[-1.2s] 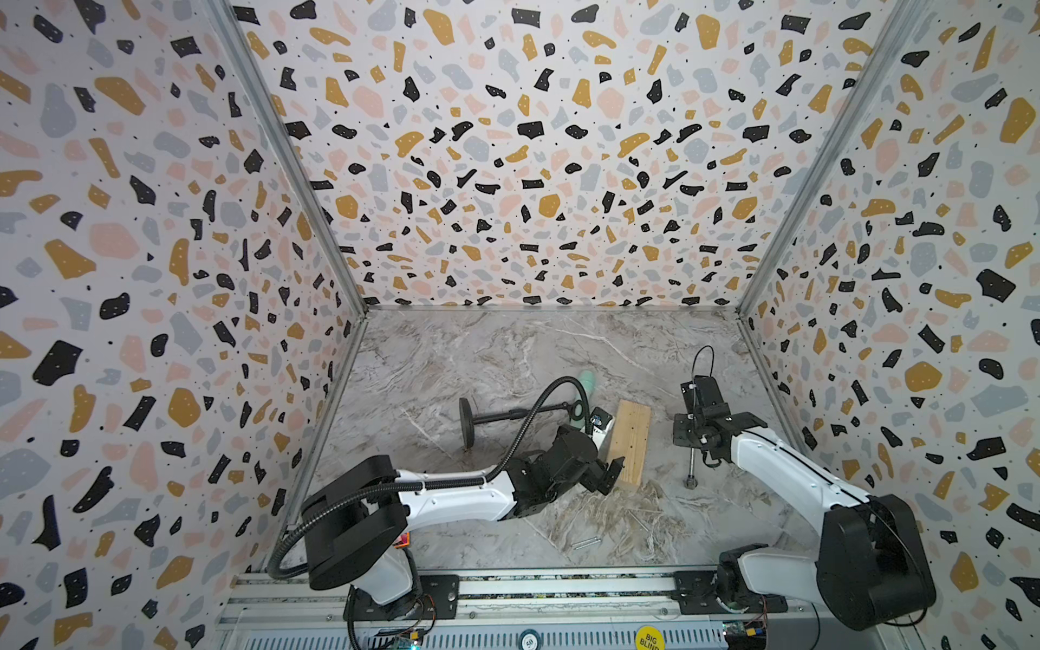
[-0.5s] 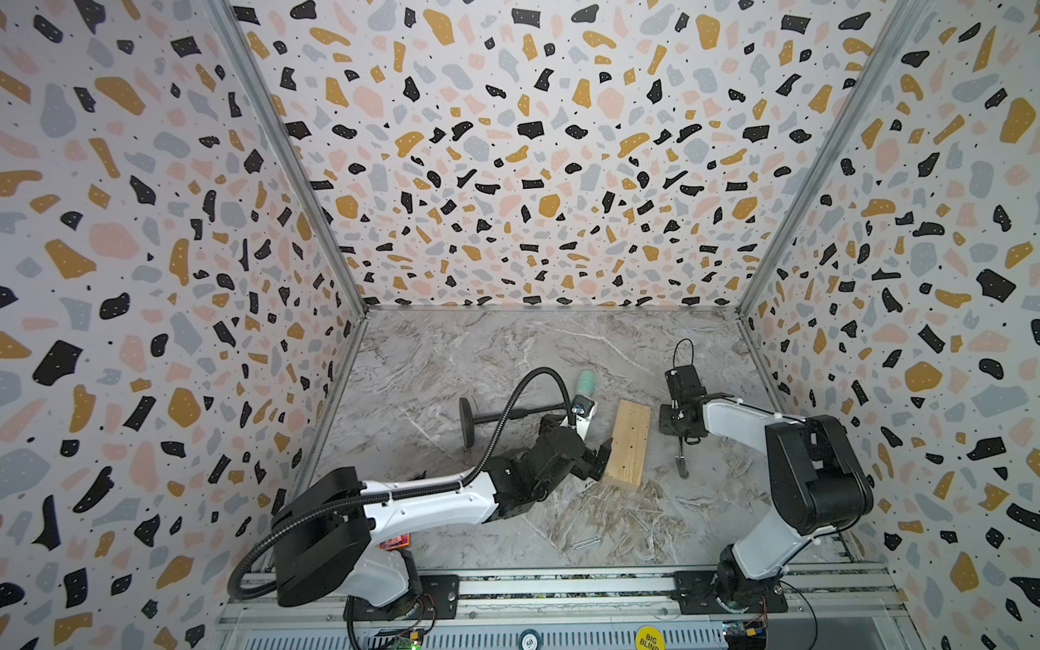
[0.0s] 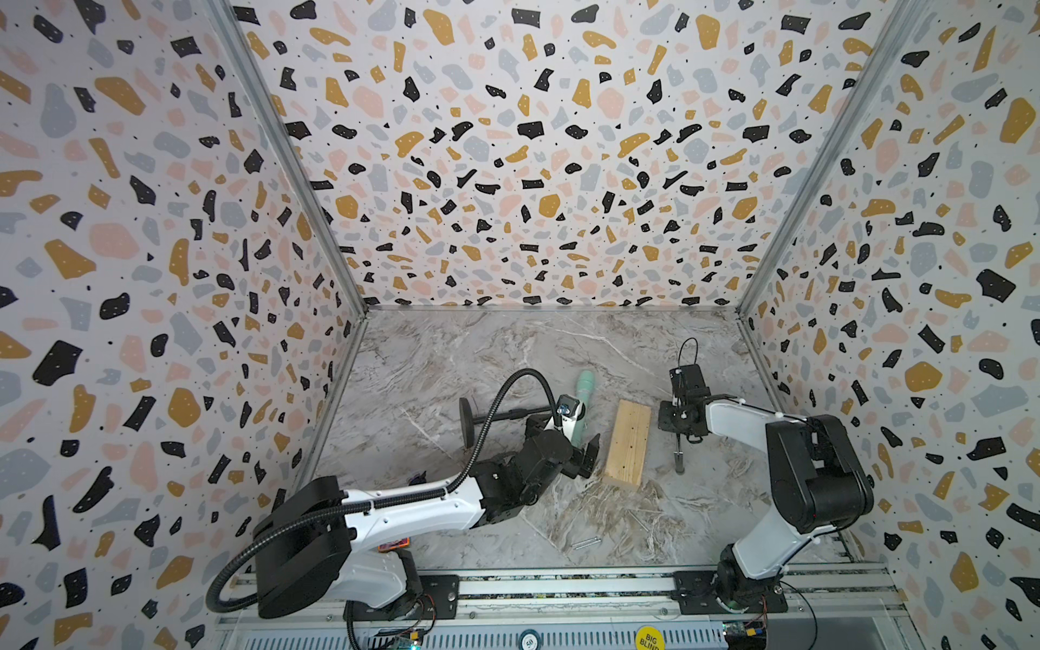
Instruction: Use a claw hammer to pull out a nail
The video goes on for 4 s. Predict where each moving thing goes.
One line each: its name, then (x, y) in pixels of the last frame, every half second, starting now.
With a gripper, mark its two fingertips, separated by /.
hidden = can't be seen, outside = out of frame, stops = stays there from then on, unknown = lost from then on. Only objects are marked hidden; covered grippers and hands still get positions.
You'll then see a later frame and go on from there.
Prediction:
left gripper: (598, 435)/(554, 416) (595, 431)/(548, 413) (581, 424)/(529, 406) (545, 415)/(491, 404) (497, 406)/(444, 405) (448, 397)/(396, 406) (431, 416)/(380, 431) (432, 398)/(384, 409) (432, 398)/(384, 409)
right gripper: (668, 424)/(682, 424) (663, 422)/(679, 422) (664, 406)/(682, 410) (671, 395)/(695, 401) (680, 394)/(714, 400) (690, 393)/(732, 399) (689, 396)/(738, 403) (684, 401)/(735, 406) (671, 396)/(723, 400)

